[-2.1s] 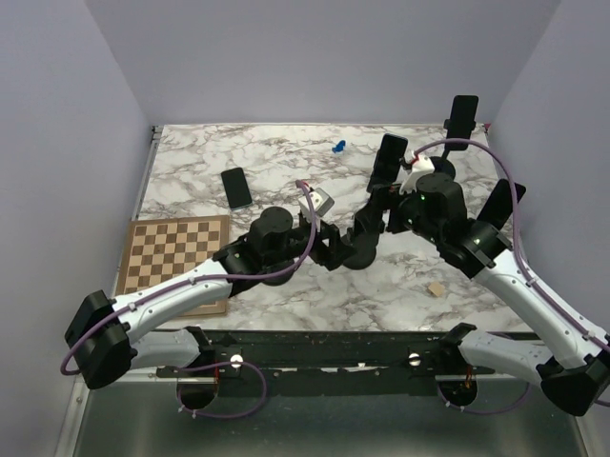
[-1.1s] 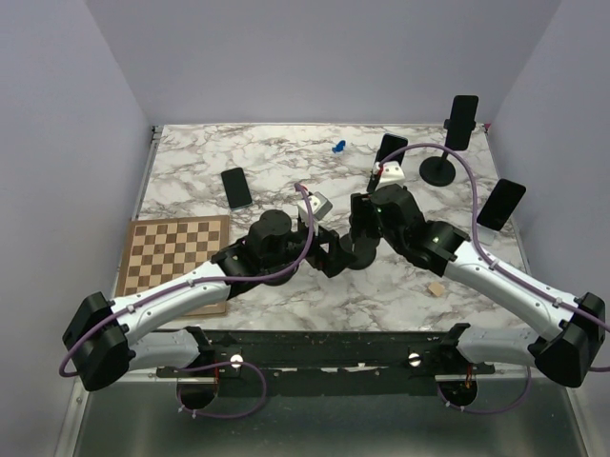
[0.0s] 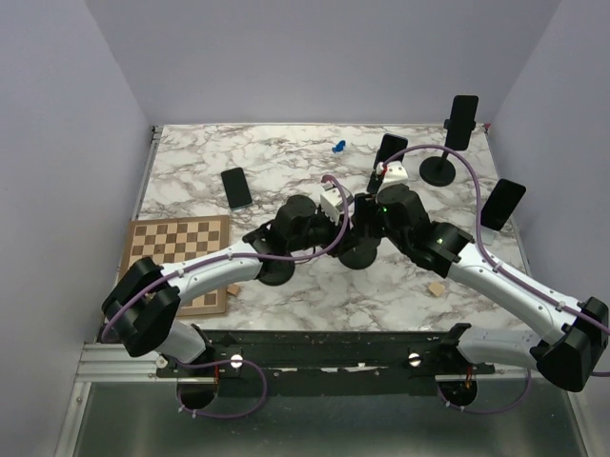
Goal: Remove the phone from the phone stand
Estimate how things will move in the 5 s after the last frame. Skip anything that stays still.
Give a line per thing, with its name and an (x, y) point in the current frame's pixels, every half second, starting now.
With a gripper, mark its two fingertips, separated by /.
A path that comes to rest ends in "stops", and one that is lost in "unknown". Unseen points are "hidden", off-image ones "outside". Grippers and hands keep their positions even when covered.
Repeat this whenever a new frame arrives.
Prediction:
black phone with silver edge: (360, 221) (360, 221) (360, 224) (361, 233) (362, 241) (361, 251) stops
short black round-base clamp stand: (359, 244) (359, 244) (359, 244) (360, 247) (360, 252) (355, 263) (351, 270) (353, 269) (355, 264) stops
robot's left gripper: (355, 234)/(361, 240) (355, 231)/(364, 241) (356, 234)/(359, 238) (360, 235)/(362, 240) (361, 242)/(363, 247) (362, 246)/(367, 259) (357, 250)/(362, 261) (360, 254)/(363, 262) (363, 254)/(364, 263) (362, 255)/(363, 265) (357, 253)/(358, 266)
robot's right gripper: (352, 218)/(379, 212) (351, 218)/(378, 213) (351, 219)/(378, 212) (352, 224)/(376, 213) (352, 234)/(374, 219) (350, 242)/(372, 227) (349, 247)/(369, 232) (351, 247)/(372, 232) (355, 250)/(375, 234) (355, 252)/(375, 236) (351, 253)/(370, 236)

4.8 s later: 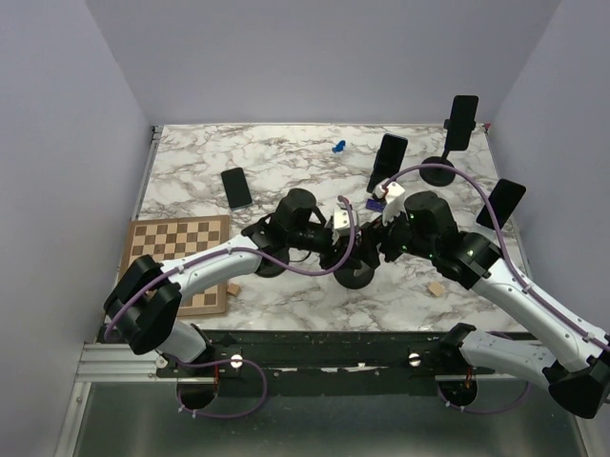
black phone with silver edge: (361, 254) (359, 257) (353, 253) (345, 231) (336, 219) (331, 216) (319, 200) (283, 167) (265, 150) (275, 168) (276, 175)
robot's left gripper: (360, 253)/(362, 265) (356, 253)/(358, 266) (341, 246)/(347, 271) (316, 235)/(328, 258) (312, 209)/(328, 224) (326, 218)/(330, 222) (328, 220)/(328, 220) (288, 188)/(288, 188) (264, 157)/(264, 157) (277, 175)/(277, 175) (277, 178)/(277, 178)
robot's right gripper: (354, 251)/(374, 235) (351, 254)/(370, 237) (347, 240)/(366, 225) (346, 217)/(366, 209) (325, 202)/(348, 201) (320, 200)/(343, 201) (317, 197)/(344, 198) (333, 181)/(362, 182) (342, 186)/(372, 187) (340, 193)/(371, 193) (339, 199)/(370, 199)

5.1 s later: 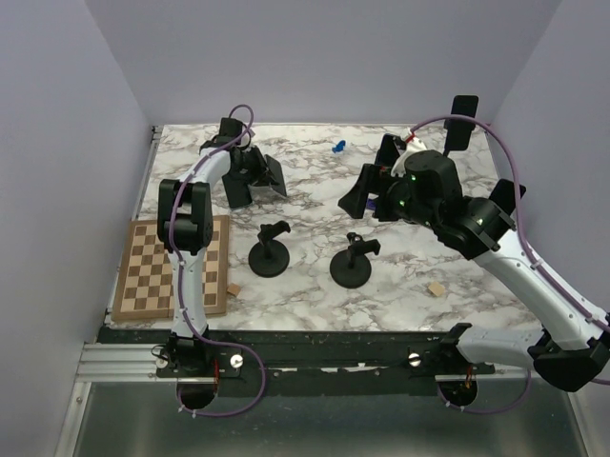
short black round-base clamp stand: (354, 261) (354, 261) (354, 261) (354, 261) (346, 265) (339, 268) (323, 269) stops
robot's left gripper: (276, 182)/(277, 181) (269, 186)/(277, 181) (244, 163)/(256, 156) (257, 188)/(275, 188) (273, 214)/(288, 222) (291, 220)/(304, 229) (291, 219)/(305, 229) (292, 219)/(306, 229) (282, 216)/(299, 227) (237, 219)/(265, 230) (225, 225)/(256, 235)
robot's right gripper: (341, 201)/(372, 201) (344, 204)/(375, 205) (353, 222)/(386, 222) (352, 244)/(384, 237) (340, 253)/(370, 249) (328, 259)/(340, 266) (315, 257)/(324, 267) (314, 248)/(337, 259) (360, 195)/(394, 202) (380, 169)/(411, 178) (375, 148)/(404, 156)

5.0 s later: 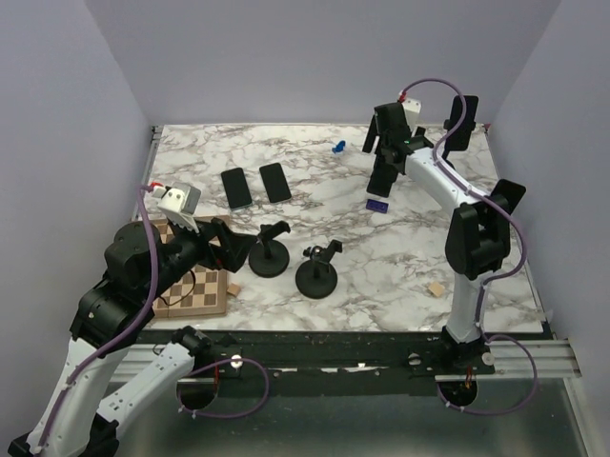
black phone with blue edge: (389, 159) (389, 158) (390, 155) (390, 149) (392, 145) (370, 156) (334, 176) (313, 187) (298, 186) (281, 188) (287, 193)
robot's left gripper: (225, 225)/(256, 236) (226, 226)/(257, 236) (230, 225)/(261, 235) (234, 226)/(264, 236) stops
robot's right gripper: (375, 146)/(404, 155) (382, 140)/(409, 150) (381, 153)/(410, 158) (381, 149)/(405, 152) (384, 146)/(408, 149) (359, 130)/(384, 133) (309, 172)/(332, 175) (300, 179)/(321, 182) (284, 177)/(306, 180) (266, 176)/(285, 183) (276, 180)/(295, 187)

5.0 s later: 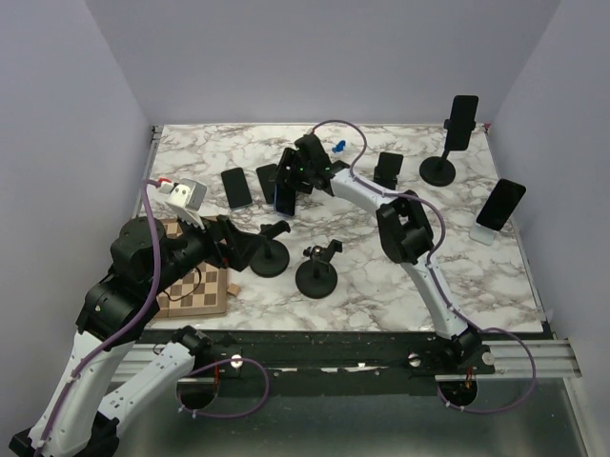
black phone with blue edge: (285, 193) (308, 189) stops
large black phone: (461, 123) (461, 123) (461, 123) (461, 123) (461, 123) (461, 123) (461, 123) (459, 122) (456, 121) (453, 120) (438, 148)
tall black round-base phone stand: (444, 155) (444, 155) (444, 155) (444, 155) (444, 155) (444, 155) (444, 155) (443, 155) (441, 154) (439, 153) (423, 181)
robot's left gripper: (238, 227)/(266, 237) (240, 227)/(268, 237) (241, 225)/(268, 236) (243, 225)/(270, 235) (250, 229)/(275, 239) (262, 219)/(286, 236) (278, 219)/(298, 238) (285, 216)/(305, 235) (288, 215)/(307, 234) (285, 218)/(303, 238) (285, 221)/(302, 240)
robot's right gripper: (273, 180)/(292, 188) (294, 178)/(316, 180) (291, 178)/(313, 179) (289, 182)/(315, 183) (346, 143)/(376, 147) (454, 112)/(481, 129) (456, 109)/(478, 124) (450, 100)/(474, 110) (440, 95)/(467, 104) (441, 108)/(467, 117) (447, 118)/(470, 128)

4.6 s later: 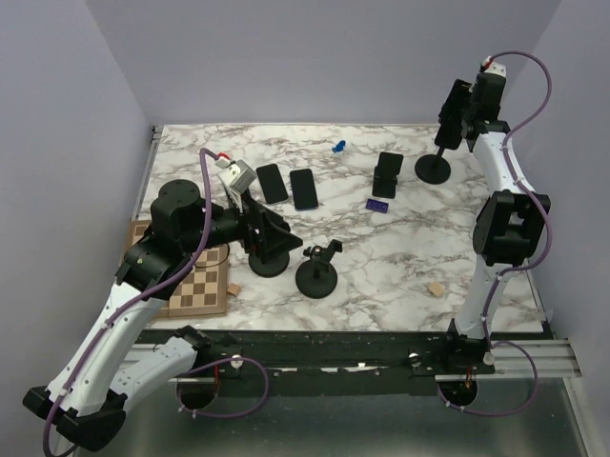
large black phone: (453, 120) (435, 155) (416, 189) (403, 214) (403, 218) (402, 219) (401, 220) (398, 220) (396, 220) (395, 221) (390, 224)
tall black round-base phone stand: (439, 153) (419, 188) (399, 223) (382, 248) (380, 250) (380, 250) (378, 250) (376, 251) (374, 252) stops
robot's left gripper: (285, 219)/(302, 240) (287, 222)/(303, 239) (331, 245)/(346, 264) (371, 248)/(385, 260) (374, 230)/(385, 235) (382, 223)/(391, 227) (382, 221)/(392, 224) (375, 221)/(388, 225) (381, 221)/(389, 224) (384, 222)/(389, 224) (378, 225)/(382, 227)
robot's right gripper: (443, 108)/(466, 116) (447, 130)/(471, 141) (422, 177)/(447, 188) (386, 200)/(411, 205) (382, 208)/(406, 213) (381, 208)/(406, 212) (384, 207)/(408, 212) (380, 208)/(405, 212) (379, 208)/(403, 212) (378, 207)/(402, 211) (374, 208)/(397, 210)

